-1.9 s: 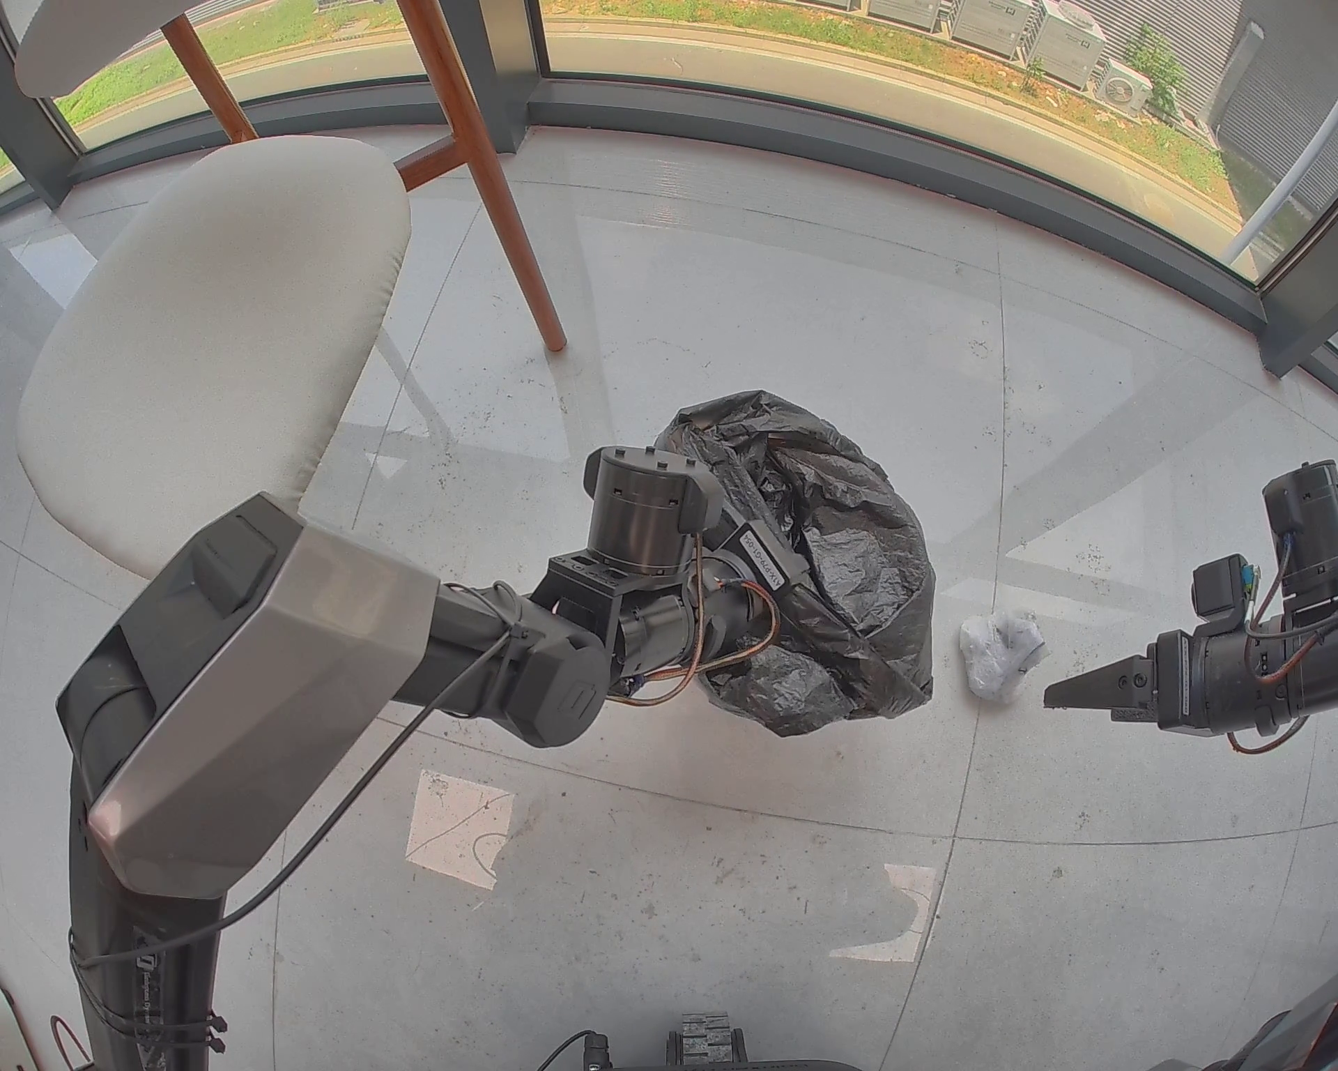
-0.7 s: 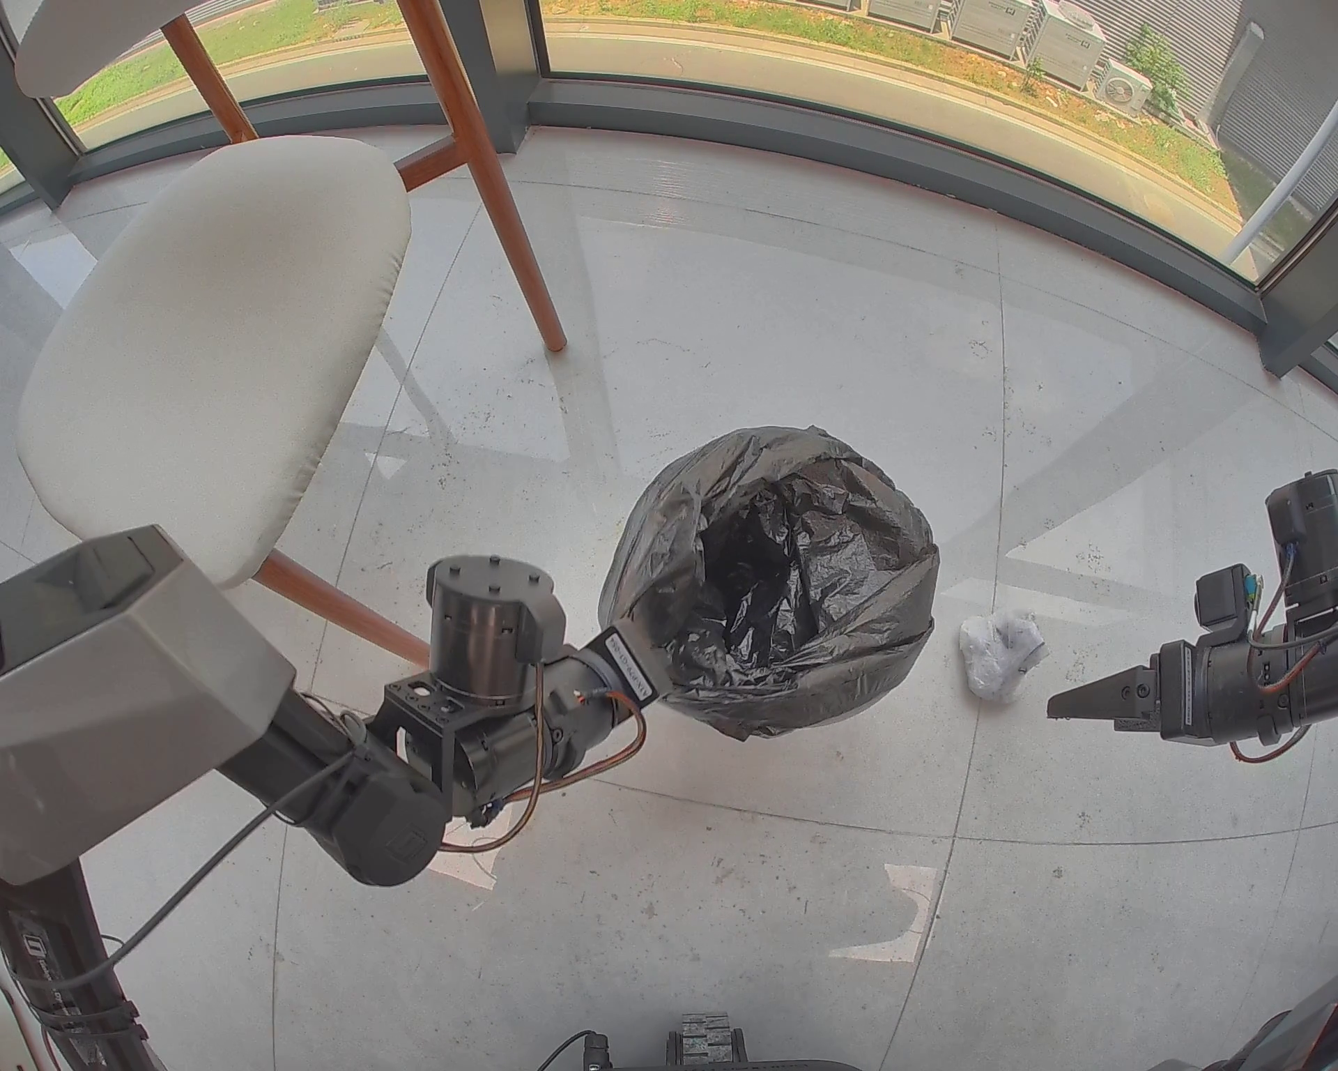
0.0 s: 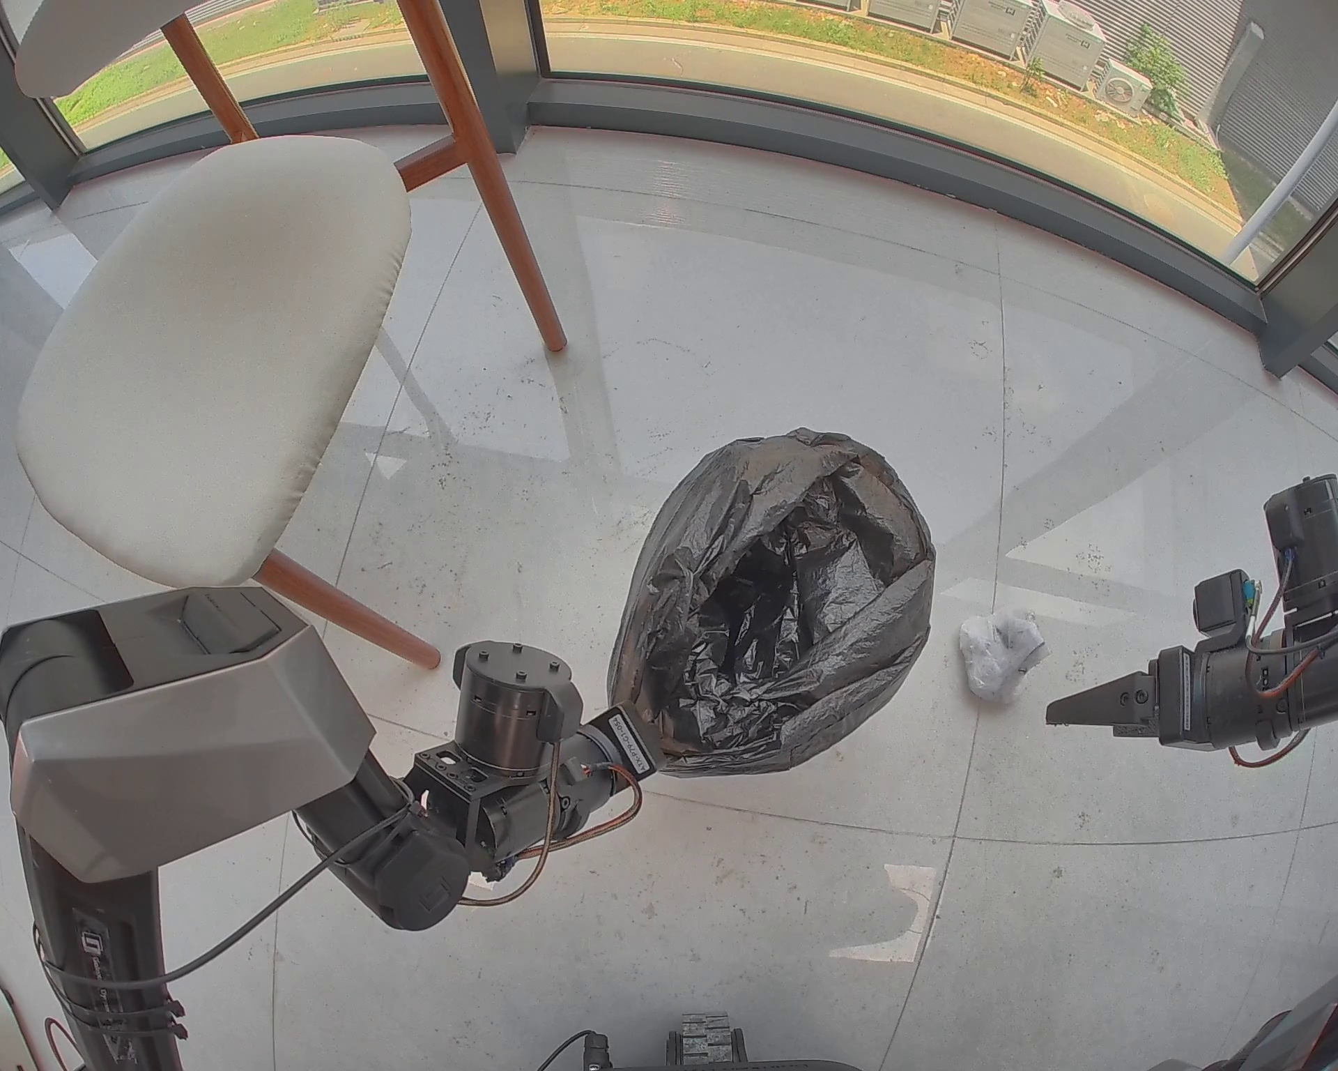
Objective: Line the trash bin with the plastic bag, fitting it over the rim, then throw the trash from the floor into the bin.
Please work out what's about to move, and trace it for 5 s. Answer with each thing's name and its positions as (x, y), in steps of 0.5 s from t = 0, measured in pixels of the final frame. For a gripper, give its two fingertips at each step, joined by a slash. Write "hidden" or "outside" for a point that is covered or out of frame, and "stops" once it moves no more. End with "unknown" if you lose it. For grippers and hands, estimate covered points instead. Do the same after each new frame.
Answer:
black plastic bag: (773, 602) (784, 599) (786, 598) (786, 598) (790, 600) (753, 586) (782, 586) (781, 597) (780, 622) (787, 683) (788, 702)
crumpled white paper: (999, 655) (999, 655) (999, 655) (999, 655) (999, 655) (999, 655) (999, 655) (1001, 662) (1003, 679) (1005, 722) (1006, 732)
robot's left gripper: (648, 738)/(655, 734) (595, 744)/(680, 688) (592, 626)/(701, 607) (620, 543)/(726, 568) (665, 544)/(675, 546) (592, 521)/(596, 521) (601, 499)/(666, 502) (589, 553)/(689, 554) (580, 513)/(686, 508) (693, 539)/(810, 516) (748, 644)/(859, 626)
robot's right gripper: (1051, 722)/(1117, 732) (1051, 728)/(1117, 738) (1052, 738)/(1118, 747) (1058, 743)/(1124, 751) (1060, 742)/(1126, 750) (1058, 747)/(1123, 753) (1060, 752)/(1125, 759) (1059, 760)/(1125, 766) (1063, 776)/(1128, 779) (1063, 784)/(1128, 786) (1063, 788)/(1128, 790)

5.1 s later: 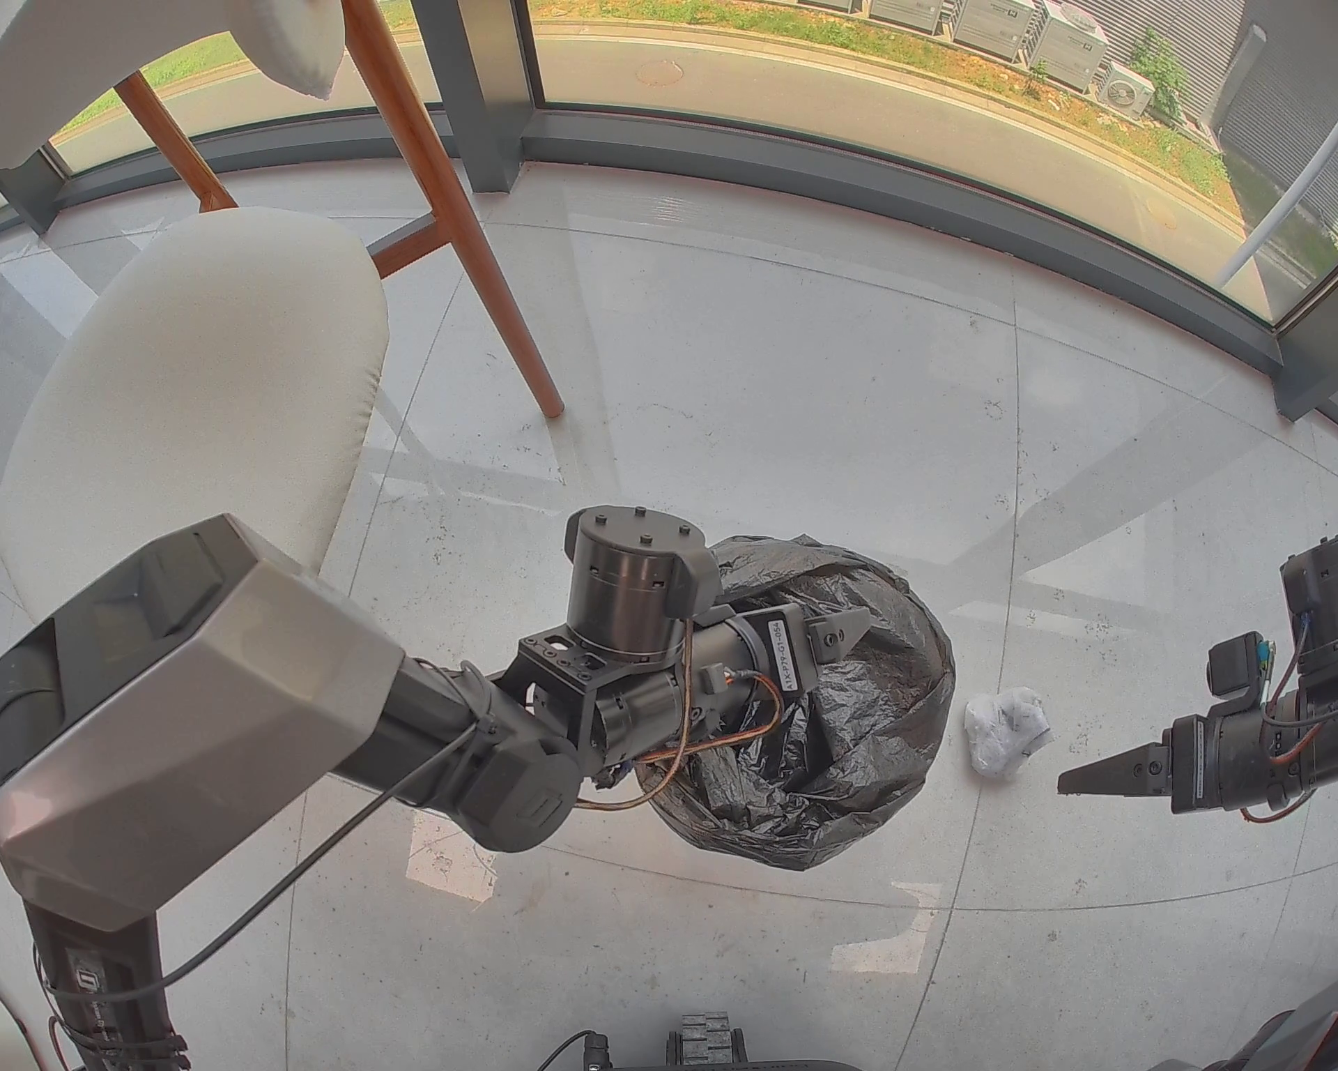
black plastic bag: (788, 703) (788, 703) (783, 703) (782, 701) (782, 701) (782, 701) (782, 701) (782, 701) (782, 701) (768, 679) (735, 626)
crumpled white paper: (1006, 732) (1006, 732) (1006, 732) (1006, 732) (1006, 732) (1006, 732) (1006, 732) (1006, 732) (1006, 732) (996, 717) (973, 680)
robot's left gripper: (751, 637)/(859, 617) (700, 570)/(798, 540) (647, 592)/(740, 556) (646, 633)/(740, 594) (605, 705)/(701, 670) (684, 702)/(787, 659) (744, 745)/(848, 712) (749, 822)/(855, 795) (730, 854)/(834, 828) (731, 777)/(844, 744) (545, 680)/(649, 644)
robot's right gripper: (1063, 791)/(1128, 793) (1063, 796)/(1128, 797) (1061, 785)/(1126, 786) (1058, 790)/(1123, 790) (1058, 799)/(1123, 798) (1058, 805)/(1123, 804) (1065, 817)/(1129, 814) (1064, 816)/(1129, 814) (1064, 816)/(1129, 814) (1063, 779)/(1127, 782) (1019, 736)/(1089, 742)

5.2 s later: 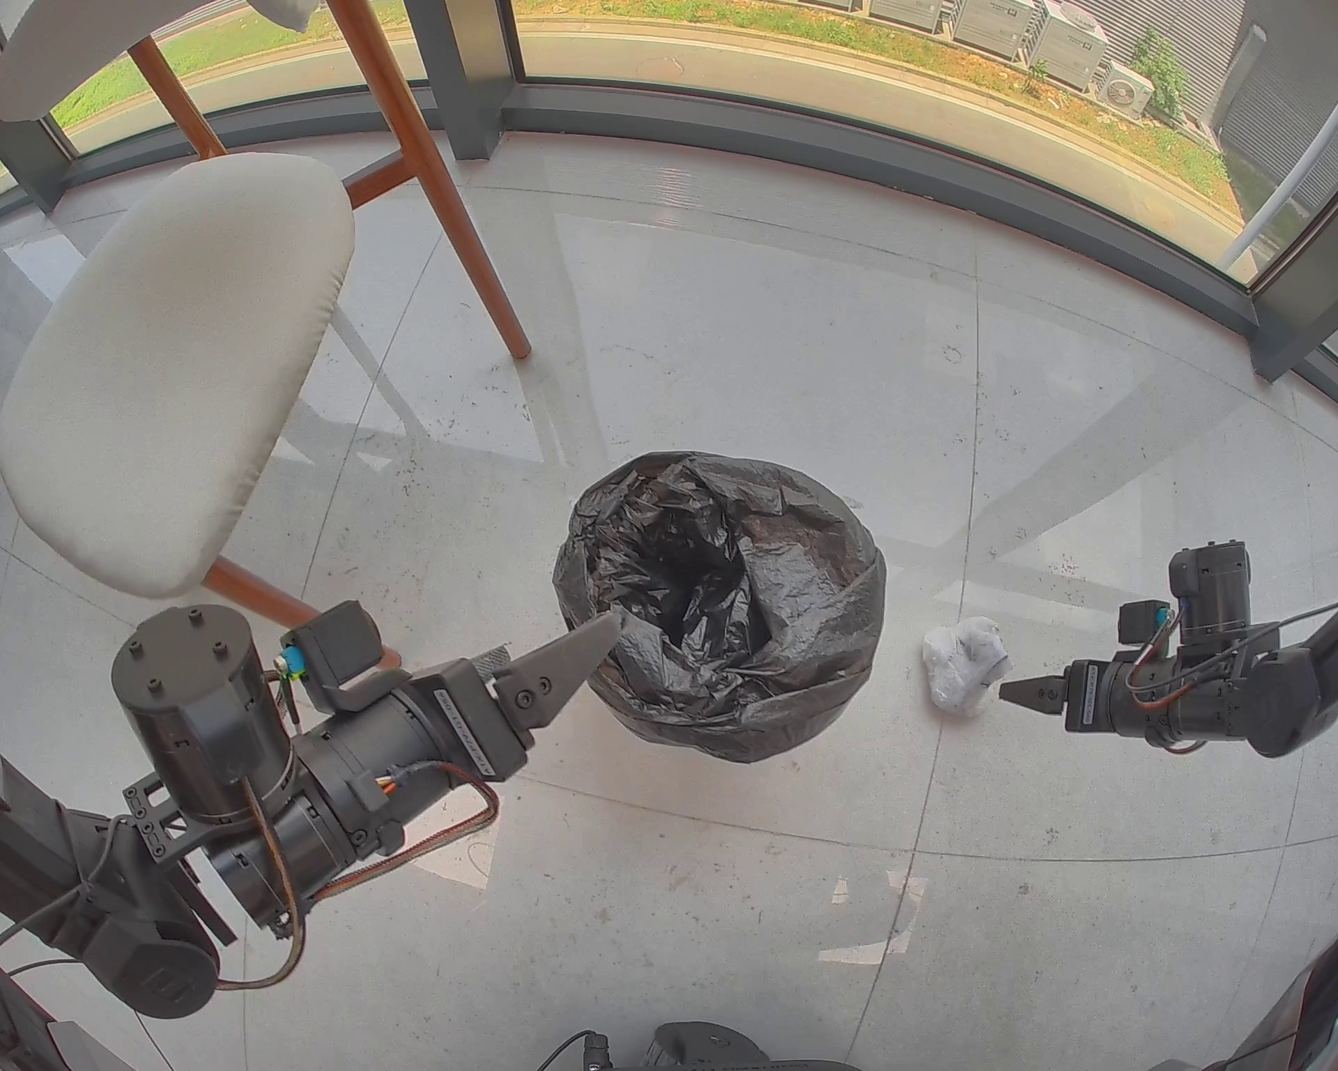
black plastic bag: (721, 605) (693, 594) (659, 589) (638, 595) stops
crumpled white paper: (964, 665) (943, 656) (919, 652) (906, 656) (912, 646) (921, 607) (891, 523) (727, 542) (646, 594) (630, 610) (629, 611)
robot's left gripper: (505, 657)/(608, 627) (428, 588)/(519, 554) (415, 570)/(502, 532) (408, 554)/(489, 502) (393, 562)/(472, 509) (381, 561)/(459, 508) (360, 589)/(436, 539) (350, 597)/(424, 548) (344, 596)/(417, 547) (250, 609)/(314, 562) (89, 688)/(149, 665)
robot's right gripper: (1003, 697)/(1076, 701) (963, 658)/(1038, 662) (939, 641)/(1012, 645) (916, 639)/(986, 642) (903, 652)/(945, 651) (941, 598)/(946, 599) (934, 502)/(939, 507) (765, 528)/(772, 533) (698, 455)/(802, 525) (1050, 424)/(1111, 497) (1296, 600)/(1337, 617)

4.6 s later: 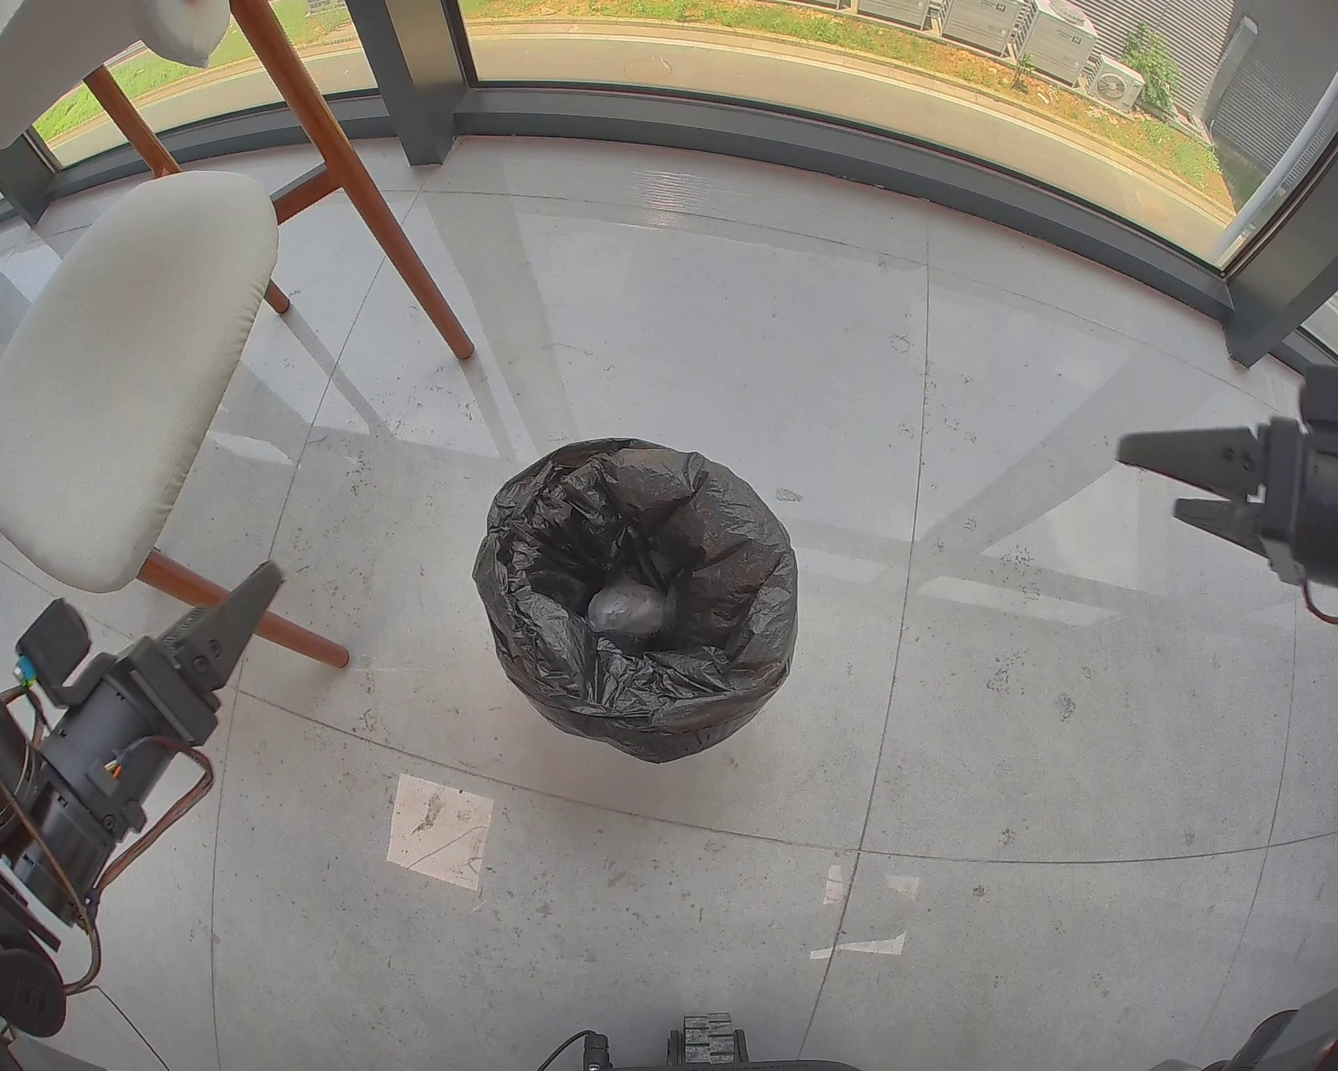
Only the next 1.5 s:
robot's left gripper: (201, 615)/(268, 576) (85, 729)/(146, 713) (89, 897)/(171, 937) (69, 898)/(157, 943)
robot's right gripper: (1131, 463)/(1185, 515) (1309, 641)/outside (1262, 862)/(1329, 820) (1256, 895)/(1327, 847)

